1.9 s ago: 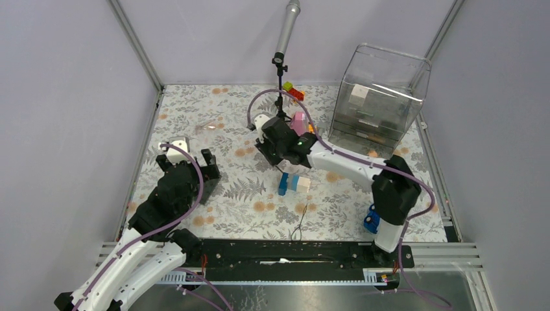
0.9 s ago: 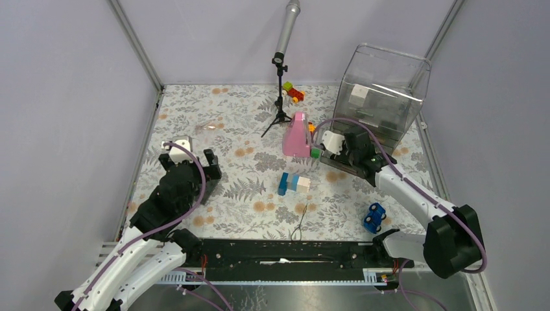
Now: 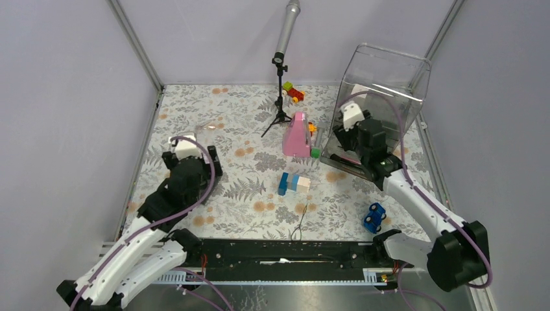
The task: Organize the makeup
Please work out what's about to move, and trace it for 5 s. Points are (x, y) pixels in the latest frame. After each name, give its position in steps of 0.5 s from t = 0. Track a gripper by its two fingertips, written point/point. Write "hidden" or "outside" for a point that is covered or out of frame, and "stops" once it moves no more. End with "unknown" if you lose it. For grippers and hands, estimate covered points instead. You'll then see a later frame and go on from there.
round peach powder puff: hidden hidden (181, 156) (181, 156) (189, 156) (263, 156) hidden hidden (332, 173) (333, 165) (337, 158)
robot's left gripper: (186, 159)/(215, 156) (169, 145)/(193, 135) (176, 148)/(193, 142) (182, 155)/(188, 153) (186, 149)/(187, 149) (259, 134)/(259, 134) (302, 184)/(302, 185) (309, 179)/(309, 179) (309, 178)/(310, 179) (291, 166)/(310, 184) (257, 165)/(280, 178)
robot's right gripper: (345, 132)/(363, 123) (334, 143)/(353, 143) (330, 149)/(349, 149) (329, 150)/(348, 151) (329, 150)/(349, 151) (312, 152)/(326, 154) (310, 161)/(320, 165) (312, 169)/(321, 174) (313, 170)/(313, 170) (325, 164)/(325, 164) (355, 150)/(355, 150)

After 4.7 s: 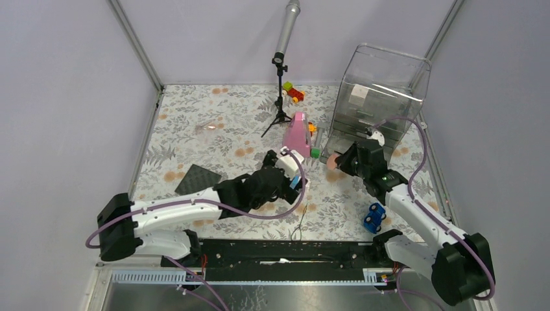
round peach powder puff: (333, 161) (339, 156) (344, 152) stops
clear plastic packet: (206, 130) hidden hidden hidden (206, 130) (206, 130) (206, 130) (208, 131) (221, 139) (234, 148) (238, 151)
robot's left gripper: (280, 166)/(301, 183) (249, 161)/(274, 171) (226, 140)/(251, 139) (201, 122)/(219, 111) (197, 128)/(212, 117) (195, 132)/(210, 122) (199, 132)/(207, 128) (204, 130)/(204, 130) (204, 117)/(204, 117) (230, 147)/(230, 147) (230, 146)/(230, 146)
robot's right gripper: (337, 159)/(337, 159) (357, 142)/(366, 148) (361, 136)/(373, 143) (359, 141)/(372, 147) (358, 143)/(372, 149) (356, 144)/(371, 150) (356, 144)/(370, 150) (355, 144)/(371, 150) (357, 148)/(372, 155) (351, 147)/(359, 158) (357, 140)/(358, 150)

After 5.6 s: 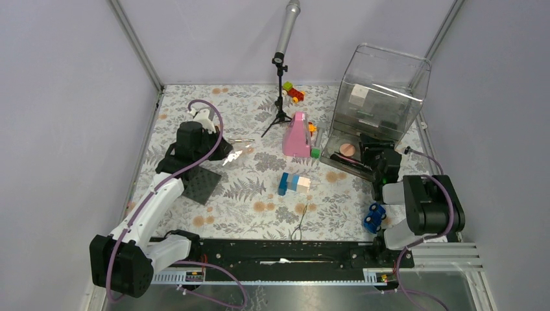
clear plastic packet: (238, 151) (238, 151) (239, 151) (239, 151) (239, 151) (253, 150) (292, 147) (339, 145) (357, 141) (362, 143) (363, 142)
clear drawer with cosmetics and black compact: (371, 119) (371, 119) (371, 119) (371, 119) (371, 119) (369, 124) (365, 135) (365, 144) stops
robot's left gripper: (231, 146)/(232, 146) (232, 147)/(232, 147) (233, 147)/(233, 147) (233, 148)/(233, 148) (233, 148)/(233, 148) (236, 148)/(236, 148) (284, 144)/(284, 144) (334, 141)/(334, 141) (349, 136)/(350, 136) (352, 141)/(352, 141) (352, 137)/(363, 145)
robot's right gripper: (362, 133)/(362, 141) (360, 129)/(359, 134) (362, 125)/(361, 130) (364, 125)/(362, 131) (363, 129)/(363, 130) (363, 131)/(363, 131) (360, 142)/(360, 142) (365, 153)/(365, 154) stops

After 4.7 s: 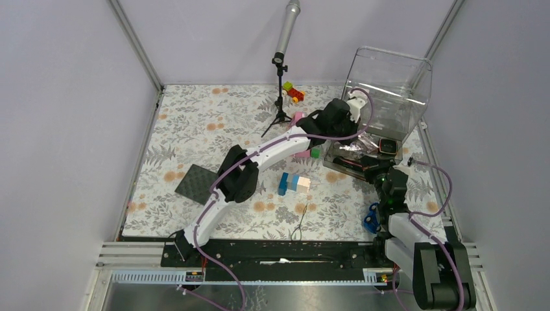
robot's left gripper: (356, 138)/(357, 138) (349, 136)/(363, 147) (341, 109)/(360, 123) (279, 113)/(301, 126) (256, 129)/(279, 141) (252, 131)/(275, 143) (251, 132)/(274, 143) stops
robot's right gripper: (362, 155)/(362, 155) (364, 156)/(364, 157) (368, 149)/(372, 154) (363, 138)/(371, 142) (358, 142)/(367, 147) (355, 144)/(359, 145) (351, 139)/(354, 141) (350, 135)/(355, 139) (361, 135)/(367, 141) (364, 129)/(373, 137) (390, 146)/(403, 158)

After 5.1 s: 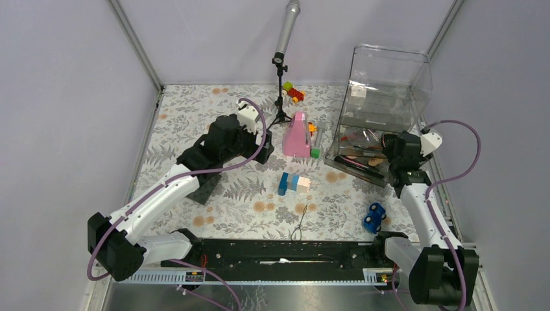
clear plastic packet: (360, 139) (360, 139) (357, 138) (353, 135) (351, 135) (351, 135) (351, 136) (351, 136) (350, 136) (351, 134) (355, 124)
clear drawer with cosmetics and black compact: (369, 142) (369, 142) (365, 141) (360, 139) (358, 140) (358, 140) (357, 141) (357, 141) (357, 141) (358, 138) (362, 127)
robot's right gripper: (393, 147)/(407, 159) (403, 150)/(417, 159) (402, 150)/(407, 153) (395, 152)/(397, 154) (390, 154)/(392, 156) (390, 153)/(391, 154) (388, 155)/(388, 155) (387, 144)/(395, 150) (358, 154)/(360, 156) (356, 153)/(358, 154) (358, 144)/(360, 146)

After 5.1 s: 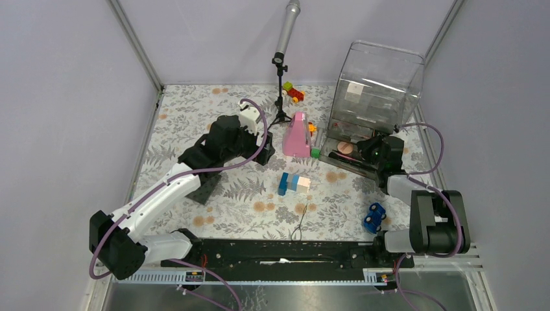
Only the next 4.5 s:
clear plastic packet: (356, 122) (361, 115) stops
robot's left gripper: (253, 139)/(274, 150) (253, 139)/(274, 150) (253, 139)/(274, 150) (253, 139)/(274, 150) (250, 142)/(272, 152) (245, 164)/(267, 171) (241, 174)/(263, 185) (235, 171)/(258, 181) stops
robot's right gripper: (359, 142)/(361, 143) (360, 135)/(362, 137) (361, 130)/(364, 133) (364, 125)/(367, 128) (346, 139)/(352, 143) (312, 181)/(322, 182) (293, 225)/(307, 222) (287, 235)/(303, 232) (289, 235)/(303, 233) (294, 235)/(299, 234)

